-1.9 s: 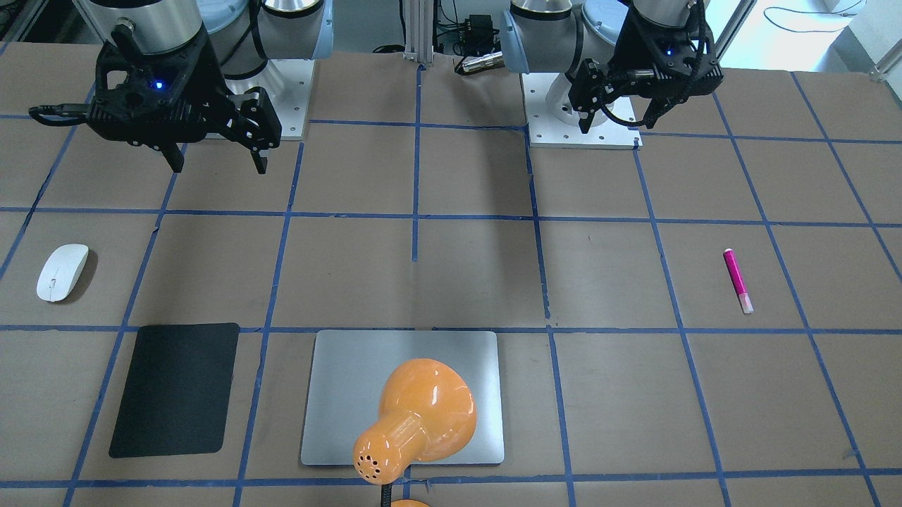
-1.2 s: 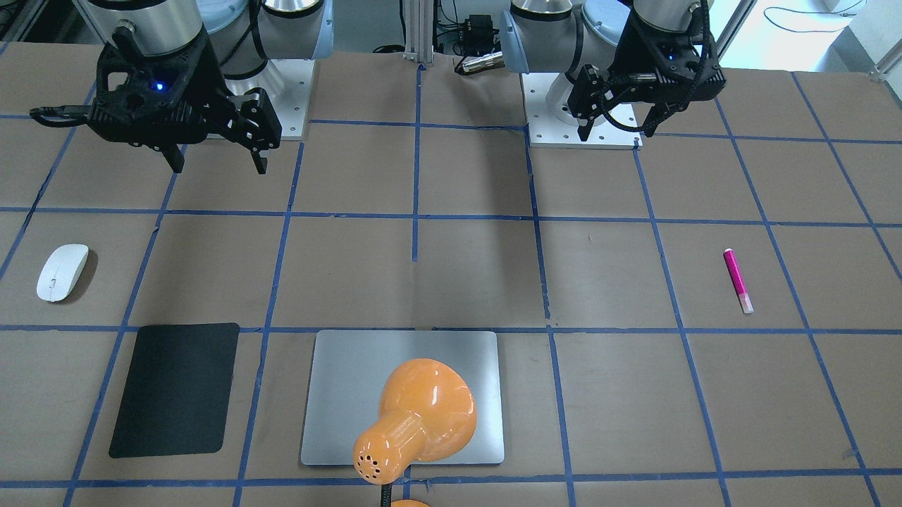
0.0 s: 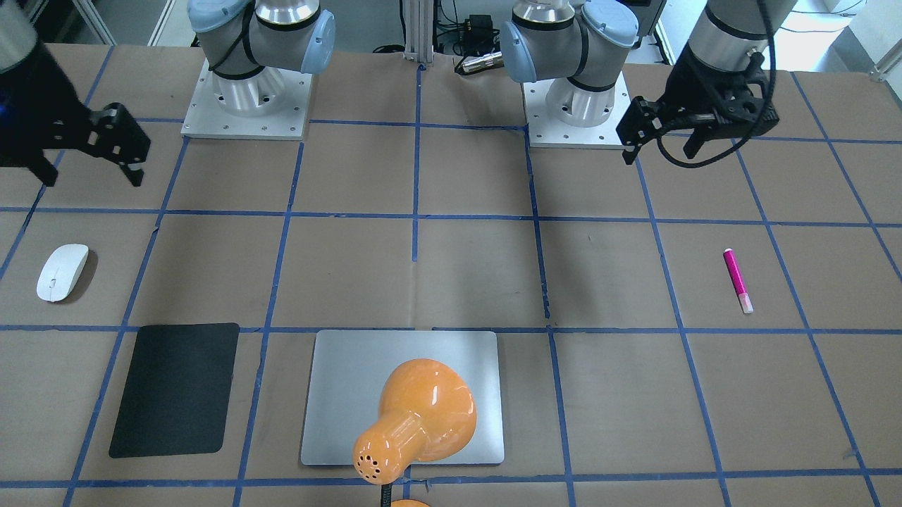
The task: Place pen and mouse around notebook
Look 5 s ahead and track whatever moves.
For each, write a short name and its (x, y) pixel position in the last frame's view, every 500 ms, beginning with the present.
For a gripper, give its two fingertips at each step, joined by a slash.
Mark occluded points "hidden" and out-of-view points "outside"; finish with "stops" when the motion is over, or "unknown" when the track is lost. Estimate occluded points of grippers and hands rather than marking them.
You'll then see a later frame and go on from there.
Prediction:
white computer mouse: (62, 272) (62, 272) (62, 272) (62, 272) (62, 272) (62, 272) (62, 272) (60, 273) (59, 274) (60, 294) (65, 314)
robot's left gripper: (681, 156)/(625, 161) (727, 184)/(678, 195) (753, 211)/(706, 219) (758, 224)/(714, 229) (770, 246)/(726, 248) (770, 265)/(728, 268) (763, 277)/(724, 281) (752, 281)/(726, 284) (743, 282)/(736, 282) (754, 276)/(746, 278) (724, 282)/(717, 285)
robot's right gripper: (141, 181)/(62, 181) (49, 189)/outside (22, 233)/outside (43, 268)/outside (63, 268)/(11, 267) (78, 265)/(29, 264) (86, 267)/(37, 265) (90, 268)/(43, 267) (86, 269)/(54, 268) (77, 275)/(43, 274) (99, 307)/(62, 310)

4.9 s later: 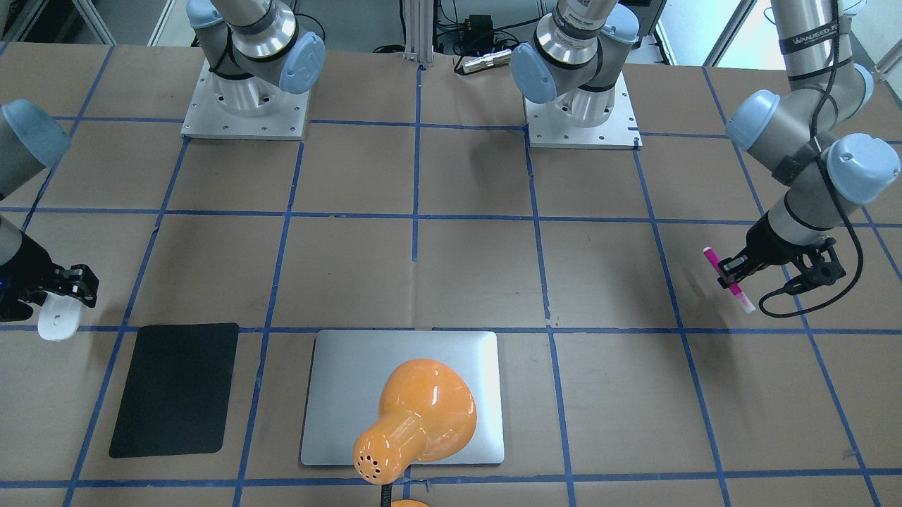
white computer mouse: (61, 311) (100, 339) (139, 366) (160, 379) (165, 378) stops
pink pen: (729, 279) (672, 282) (615, 286) (559, 287) (505, 287) (452, 288) (423, 293) (415, 287) stops
robot's left gripper: (729, 281)/(721, 284) (695, 287)/(688, 292) (626, 290)/(620, 296) (556, 287)/(551, 294) (498, 278)/(495, 285) (455, 287)/(453, 295) (426, 291)/(424, 299) (416, 284)/(415, 292) (416, 282)/(415, 291) (417, 269)/(411, 300) (452, 267)/(424, 302)
robot's right gripper: (94, 303)/(57, 306) (155, 340)/(117, 344) (184, 364)/(149, 367) (190, 366)/(155, 368) (195, 365)/(154, 366) (183, 360)/(138, 361) (156, 318)/(104, 318) (133, 271)/(71, 271) (121, 204)/(47, 204) (124, 181)/(50, 180) (174, 166)/(103, 159)

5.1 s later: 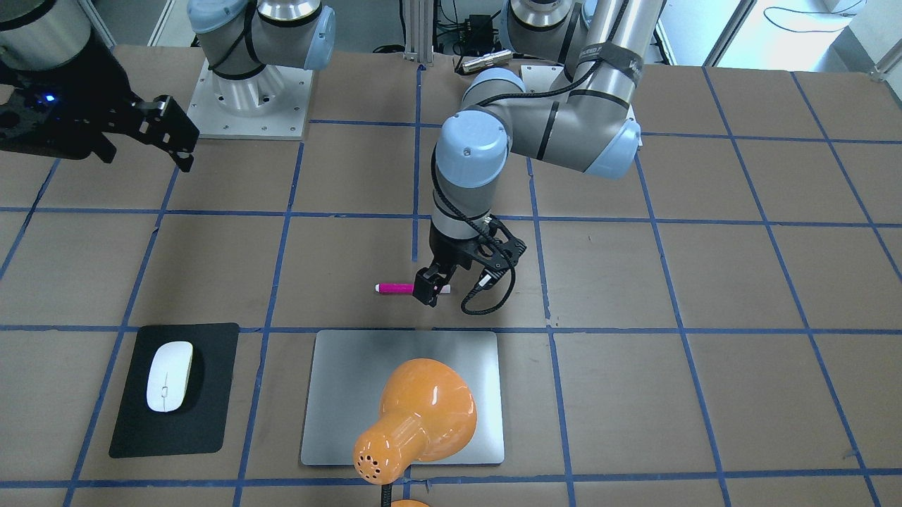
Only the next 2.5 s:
robot's left gripper: (462, 268)/(431, 301) (525, 265)/(478, 284) (599, 255)/(546, 266) (650, 225)/(593, 231) (654, 177)/(595, 181) (657, 167)/(597, 170)
robot's right gripper: (187, 166)/(116, 158) (230, 175)/(161, 163) (231, 185)/(161, 174) (236, 183)/(164, 174) stops

